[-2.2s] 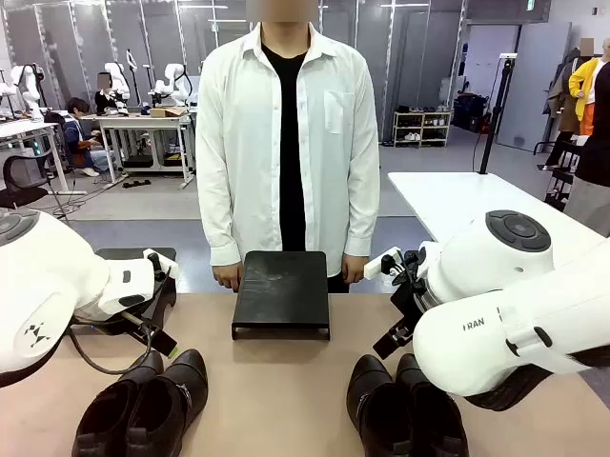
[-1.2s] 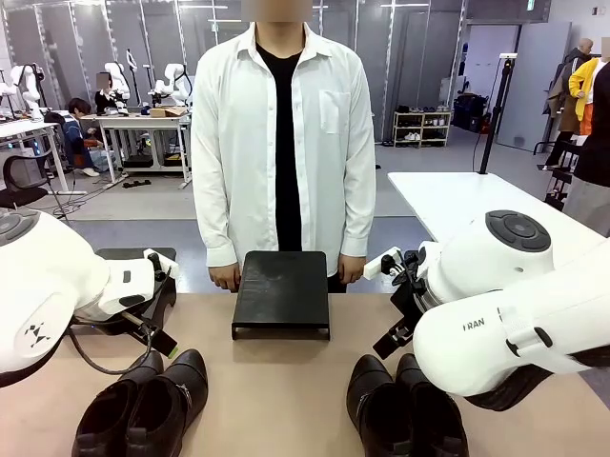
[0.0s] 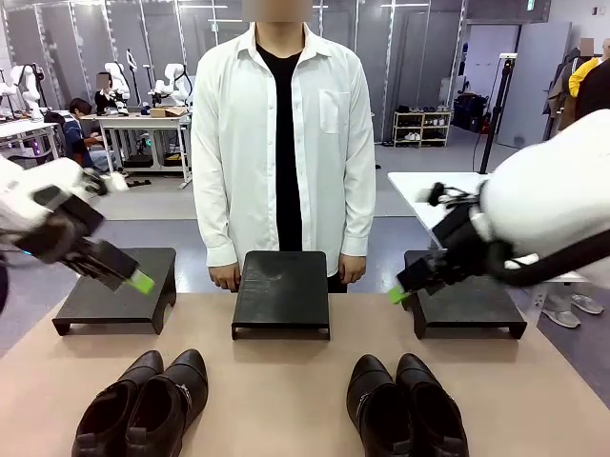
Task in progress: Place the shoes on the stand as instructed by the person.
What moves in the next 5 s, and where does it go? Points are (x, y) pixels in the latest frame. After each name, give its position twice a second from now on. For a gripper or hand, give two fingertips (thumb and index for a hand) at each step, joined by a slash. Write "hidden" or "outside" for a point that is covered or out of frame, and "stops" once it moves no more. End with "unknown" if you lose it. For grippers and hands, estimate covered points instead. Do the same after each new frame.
hand on the left: (237, 283)/(234, 290) (237, 283)/(234, 290) (240, 281)/(236, 288) (253, 278)/(249, 285) (262, 285)/(256, 293) (249, 297)/(243, 306) (245, 299)/(239, 308) (241, 302)/(235, 310) (248, 299)/(243, 308) (255, 297)/(250, 306) (261, 295)/(255, 304)
hand on the right: (340, 278)/(344, 284) (340, 279)/(344, 285) (345, 280)/(349, 285) (356, 278)/(360, 284) (372, 255)/(378, 263) (386, 220)/(399, 232) (392, 212)/(408, 228) (398, 203)/(418, 223) (399, 205)/(419, 224) stops
robot's left gripper: (145, 286)/(120, 283) outside/(2, 261) outside outside outside stops
robot's right gripper: (427, 293)/(394, 297) (541, 298)/(535, 273) outside outside outside outside outside outside outside (555, 330)/(519, 299) (491, 361)/(437, 337)

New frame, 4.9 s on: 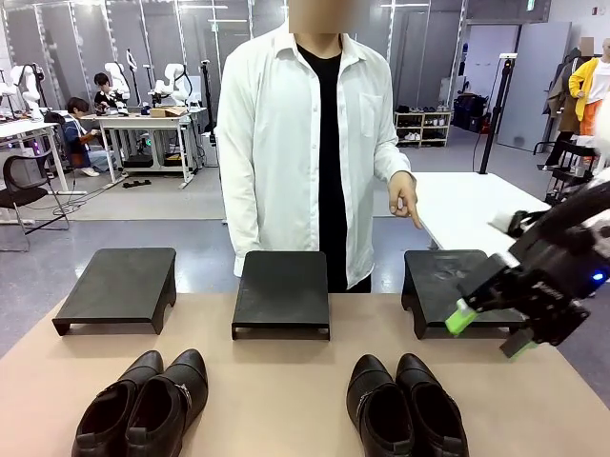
pair of black leather shoes: (408, 412) (408, 412) (408, 412) (408, 412) (408, 412) (407, 412) (406, 412) (429, 389) (458, 359) (473, 347) (479, 346)
robot's right gripper: (501, 356)/(450, 330) (464, 375)/(406, 356) (444, 397)/(387, 383) (440, 415)/(383, 407) (429, 437)/(387, 435) (414, 445)/(400, 445) (413, 441)/(405, 441) (419, 426)/(413, 426) (461, 377)/(455, 376) (487, 357)/(481, 356) (487, 361)/(481, 361)

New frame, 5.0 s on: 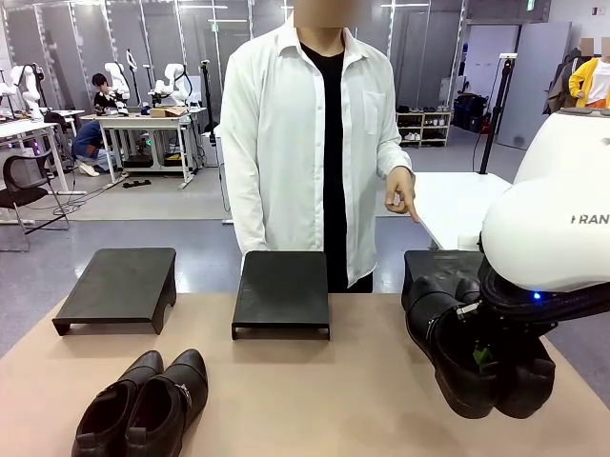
pair of black leather shoes: (479, 346) (493, 305) (494, 276) (482, 266) (469, 256) (466, 263) (463, 268) (461, 270) (460, 273) stops
hand on the right: (396, 205)/(417, 223) (395, 204)/(416, 222) (394, 205)/(415, 223) (394, 206)/(415, 225) (393, 208)/(415, 226) (393, 208)/(415, 226) (393, 207)/(416, 225) (393, 206)/(418, 224) (394, 204)/(419, 222) (390, 222)/(409, 237) (382, 268)/(387, 274)
robot's right gripper: (487, 361)/(481, 361) (501, 315)/(495, 314) (502, 275)/(497, 275) (480, 268)/(476, 268) (472, 267)/(468, 267) (473, 276)/(469, 276) (469, 279)/(465, 279) (468, 281)/(464, 281) (473, 283)/(456, 282) (477, 278)/(453, 276) (486, 275)/(447, 273)

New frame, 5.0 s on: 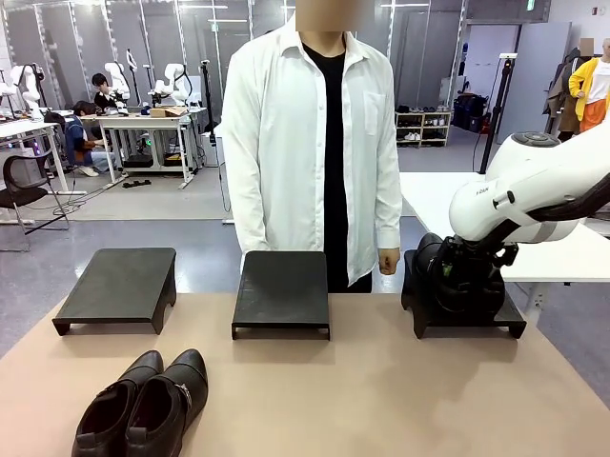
hand on the left: (267, 290)/(261, 299) (269, 288)/(263, 297) (269, 287)/(263, 295) (277, 278)/(272, 286) (282, 273)/(277, 281) (284, 270)/(279, 278) (266, 276)/(262, 283) (248, 279)/(243, 285) (226, 212)/(215, 224) (233, 207)/(225, 223) (248, 222)/(245, 240)
hand on the right: (382, 268)/(387, 274) (380, 275)/(384, 281) (382, 274)/(386, 280) (387, 276)/(391, 282) (388, 276)/(392, 282) (385, 275)/(389, 281) (375, 280)/(380, 285) (347, 282)/(352, 287) (339, 280)/(344, 286) stops
robot's right gripper: (486, 275)/(447, 273) (486, 275)/(447, 273) (486, 275)/(447, 273) (505, 259)/(461, 254) (560, 272)/(518, 249) outside outside outside stops

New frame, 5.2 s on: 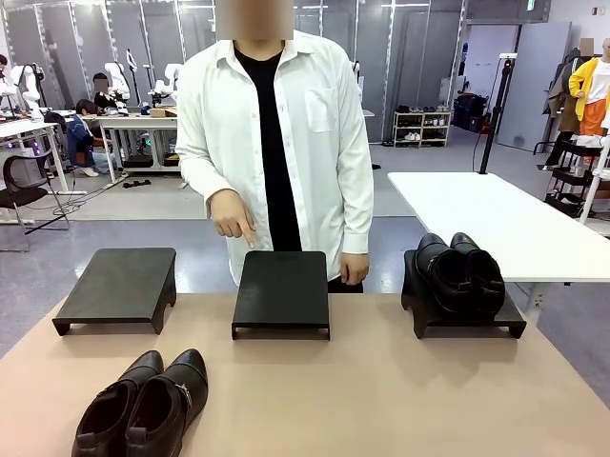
pair of black leather shoes: (141, 410) (141, 410) (141, 410) (141, 410) (141, 410) (141, 410) (141, 410) (141, 410) (141, 410) (140, 410) (135, 397)
hand on the left: (254, 228)/(253, 247) (263, 225)/(260, 243) (271, 221)/(267, 240) (289, 218)/(284, 236) (297, 218)/(291, 238) (299, 219)/(292, 239) (297, 220)/(288, 240) (295, 222)/(284, 242) stops
hand on the right: (343, 279)/(348, 285) (347, 282)/(352, 288) (352, 286)/(356, 291) (366, 286)/(370, 292) (372, 286)/(376, 293) (374, 287)/(379, 293) (373, 287)/(378, 293) stops
robot's left gripper: outside outside outside (82, 324)/(41, 350) (121, 366)/(71, 381) (142, 382)/(90, 393) (156, 398)/(105, 407) (153, 417)/(123, 422) (147, 423)/(131, 426) (138, 426)/(133, 427) (135, 409)/(130, 410)

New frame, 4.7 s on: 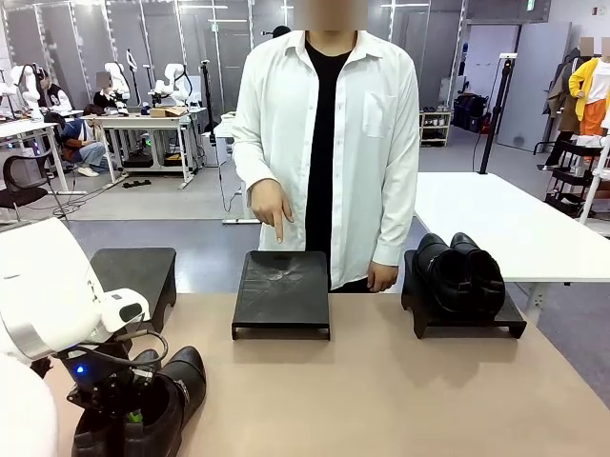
pair of black leather shoes: (139, 408) (132, 389) (128, 386) (124, 387) (145, 366) (199, 321) (249, 286) (268, 271) (276, 264) (280, 271) (281, 274)
robot's left gripper: (137, 424)/(132, 425) (129, 399)/(125, 399) (125, 396)/(121, 397) (123, 401)/(118, 402) (132, 371)/(128, 371) (190, 319)/(185, 319) (248, 290)/(244, 291) (268, 278)/(265, 278) (274, 271)/(271, 271) (279, 276)/(276, 276) (288, 279)/(271, 278)

